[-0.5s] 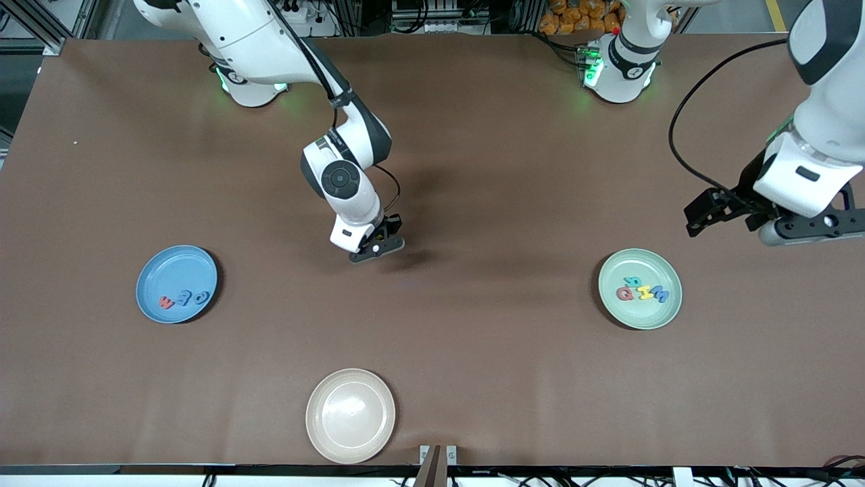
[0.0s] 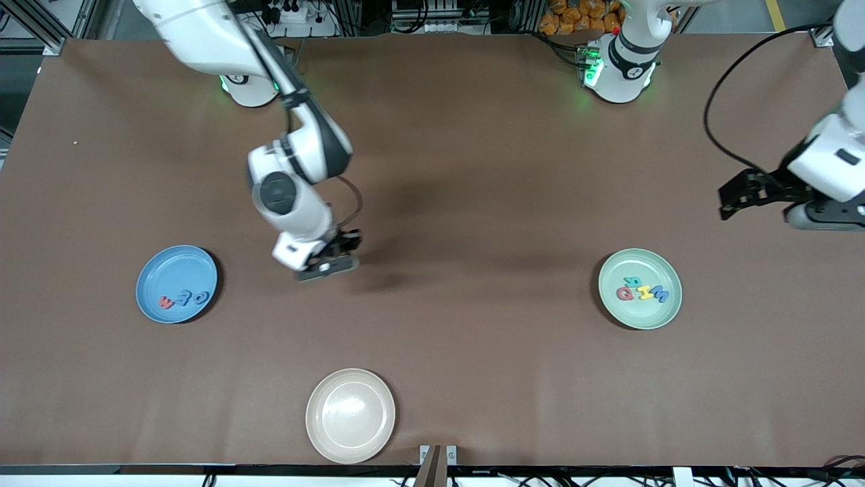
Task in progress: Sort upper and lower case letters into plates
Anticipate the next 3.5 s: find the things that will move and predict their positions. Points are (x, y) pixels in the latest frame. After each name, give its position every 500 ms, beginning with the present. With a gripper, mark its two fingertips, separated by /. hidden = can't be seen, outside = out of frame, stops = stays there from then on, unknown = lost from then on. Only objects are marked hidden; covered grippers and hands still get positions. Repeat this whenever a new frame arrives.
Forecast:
robot's left gripper: (722, 217)/(781, 218) (742, 211)/(803, 213) (732, 210)/(792, 213) (718, 205)/(775, 210) (720, 199)/(776, 203) (728, 196)/(784, 199) stops
robot's right gripper: (339, 255)/(349, 252) (246, 280)/(257, 278) (186, 283)/(197, 281) (179, 269)/(190, 267) (161, 260)/(185, 256) (121, 246)/(162, 241) (73, 223)/(123, 217) (22, 192)/(83, 186)

